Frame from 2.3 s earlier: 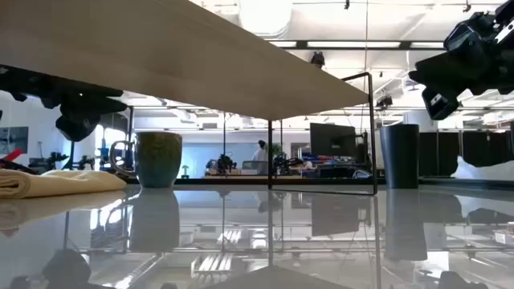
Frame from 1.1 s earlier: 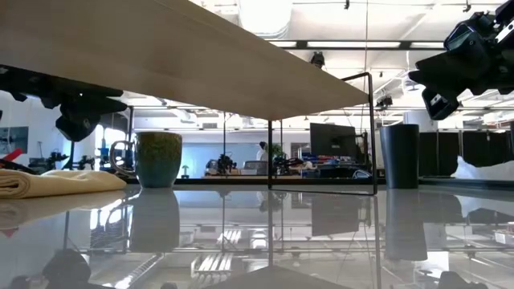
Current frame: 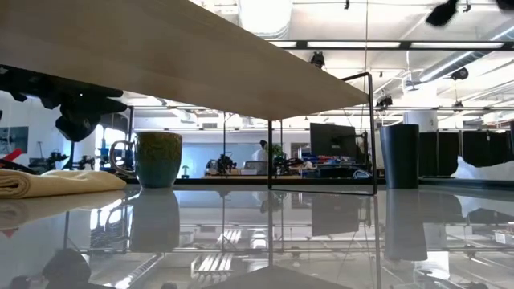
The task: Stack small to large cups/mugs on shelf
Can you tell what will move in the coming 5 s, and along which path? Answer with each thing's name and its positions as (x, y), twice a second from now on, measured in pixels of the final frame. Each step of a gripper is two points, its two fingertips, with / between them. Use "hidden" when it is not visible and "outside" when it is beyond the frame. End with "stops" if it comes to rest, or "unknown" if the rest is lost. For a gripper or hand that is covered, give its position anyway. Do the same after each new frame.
tall black cup: (400, 156) (400, 156) (400, 156) (402, 156) (401, 130) (359, 56) (292, 10) (284, 13) (283, 13) (284, 14) (287, 18)
robot's left gripper: (127, 82)/(125, 72) (127, 82)/(125, 72) (127, 82)/(125, 72) (127, 82)/(125, 72) (127, 82)/(125, 72) (127, 82)/(125, 72) (127, 82)/(125, 72) (128, 82)/(125, 72) (141, 44)/(138, 33) (163, 2)/outside (245, 28)/(247, 20)
robot's right gripper: outside (409, 47)/(420, 50) (397, 101)/(415, 106) (405, 132)/(423, 134) (415, 128)/(415, 128) (373, 25)/(373, 25) outside (297, 8)/(297, 8) (299, 4)/(299, 4) (298, 14)/(298, 14) (300, 19)/(300, 19)

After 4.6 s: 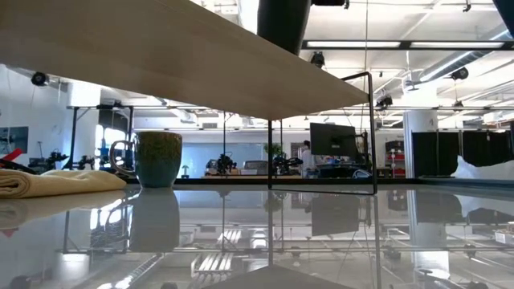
tall black cup: (284, 14) (288, 19) (291, 23) (293, 27) stops
green glazed mug: (153, 159) (153, 159) (153, 159) (153, 159) (153, 159) (153, 159) (153, 159) (152, 159) (150, 158) (148, 140) (179, 51)
robot's left gripper: (185, 18)/(186, 10) (257, 15)/(259, 6) (274, 35)/(277, 27) (255, 46)/(258, 40) (197, 11)/(200, 4) (149, 62)/(152, 61) (156, 108)/(159, 107) (155, 124)/(158, 123) (149, 135)/(152, 135) (151, 120)/(151, 120) (178, 31)/(178, 31)
robot's right gripper: (298, 15)/(298, 15) (300, 19)/(300, 19) (299, 18)/(299, 18) (300, 8)/(304, 13) outside (285, 11)/(295, 21) (304, 16)/(312, 26) (303, 18)/(311, 29) (302, 19)/(310, 29) (302, 24)/(310, 33) (307, 43)/(312, 47)

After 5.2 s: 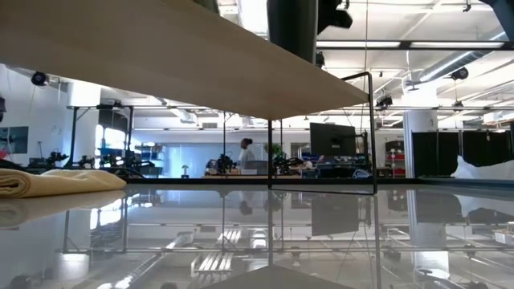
green glazed mug: (191, 18) (194, 3) (194, 0) (200, 0) (206, 0) (211, 0) (217, 1) (221, 1) (225, 4) (228, 9) (230, 11)
robot's left gripper: (196, 4)/(196, 4) (208, 4)/(208, 4) outside outside outside outside outside outside outside outside outside
robot's right gripper: (307, 36)/(309, 38) outside outside outside outside outside outside outside outside outside outside

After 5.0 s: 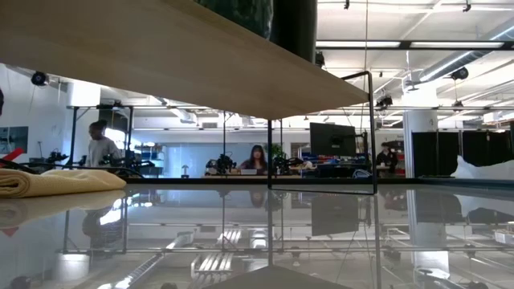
robot's left gripper: outside outside (241, 2)/outside (237, 11)/(234, 6) (232, 11)/(228, 5) (239, 9)/(236, 4) (241, 9)/(238, 4) (241, 10)/(238, 5) (243, 10)/(240, 5) (238, 29)/(235, 24) (240, 23)/(237, 18)

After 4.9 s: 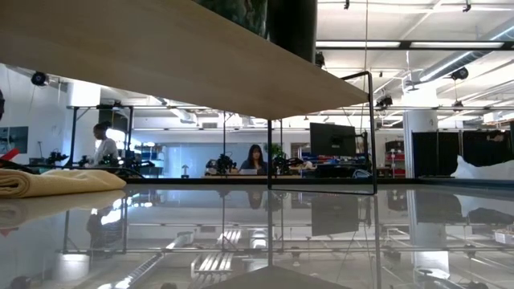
robot's left gripper: (240, 25)/(236, 20) (237, 5)/outside outside outside outside outside outside outside outside (196, 2)/outside outside

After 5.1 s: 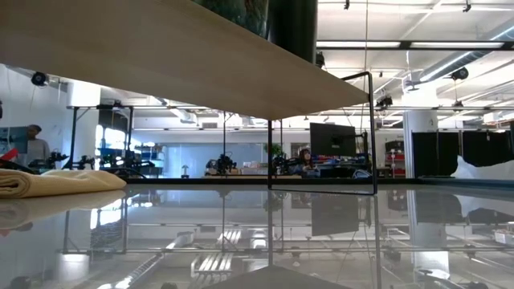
robot's left gripper: outside outside outside outside outside (170, 1)/outside (170, 1)/outside (167, 3)/outside (149, 5)/(149, 0) (124, 33)/(124, 28) (134, 24)/(134, 18)

